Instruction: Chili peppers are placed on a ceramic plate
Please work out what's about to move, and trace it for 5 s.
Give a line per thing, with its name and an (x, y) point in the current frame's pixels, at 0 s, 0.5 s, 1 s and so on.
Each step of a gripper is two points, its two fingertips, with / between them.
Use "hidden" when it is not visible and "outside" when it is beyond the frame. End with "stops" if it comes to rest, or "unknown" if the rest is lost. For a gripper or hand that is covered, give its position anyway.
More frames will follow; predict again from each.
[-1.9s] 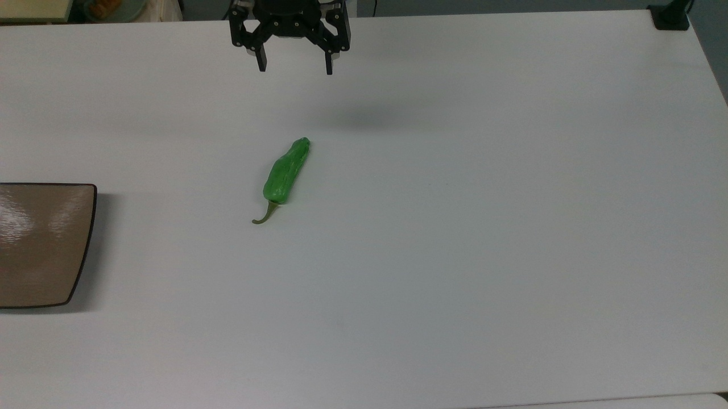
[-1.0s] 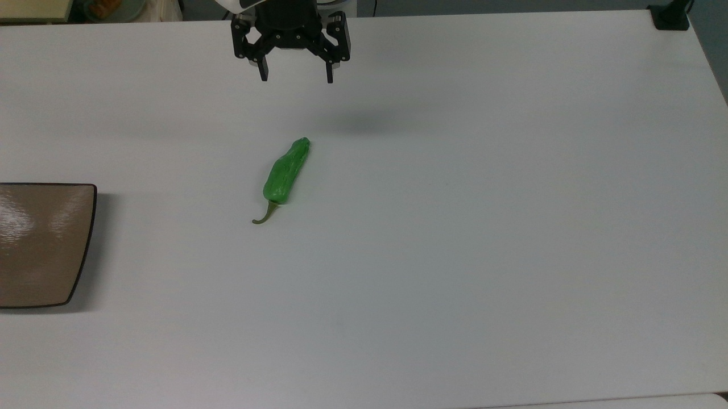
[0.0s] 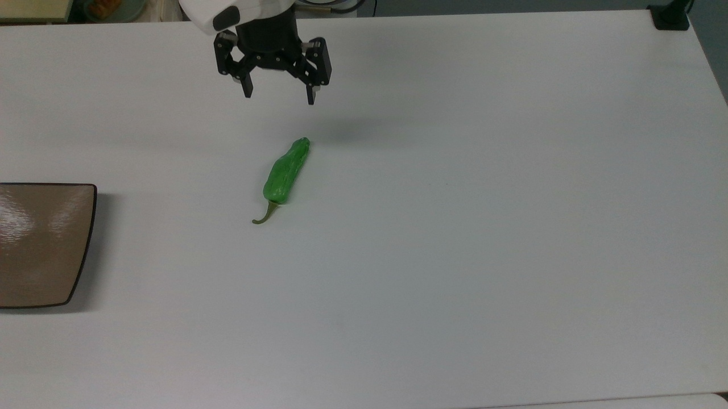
green chili pepper: (284, 175) (284, 175) (284, 175) (284, 175) (284, 175) (284, 175) (283, 174) (281, 174) (266, 179) (223, 176) (163, 177)
gripper: (251, 95)/(309, 102) (246, 118)/(299, 131) (250, 138)/(299, 153) (256, 151)/(302, 167) (259, 171)/(302, 187) (262, 176)/(302, 191) (275, 180)/(292, 187) (273, 181)/(291, 188) (262, 186)/(281, 192) (222, 180)/(244, 183) (159, 174)/(183, 176)

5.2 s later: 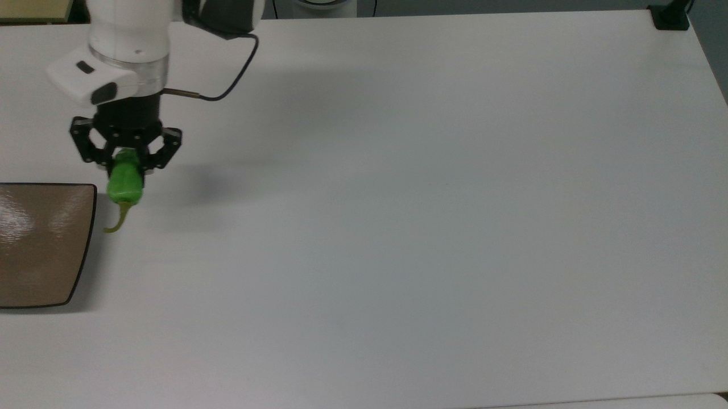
green chili pepper: (126, 181) (65, 205) (20, 226) (14, 241) (15, 256) stops
gripper: (118, 181)/(144, 184) (45, 207)/(73, 212) (0, 227)/(30, 234) outside/(31, 244) outside/(42, 243) outside/(44, 243) (36, 199)/(107, 213) (112, 145)/(177, 156) (195, 127)/(253, 132) (247, 103)/(307, 106) (243, 82)/(304, 86)

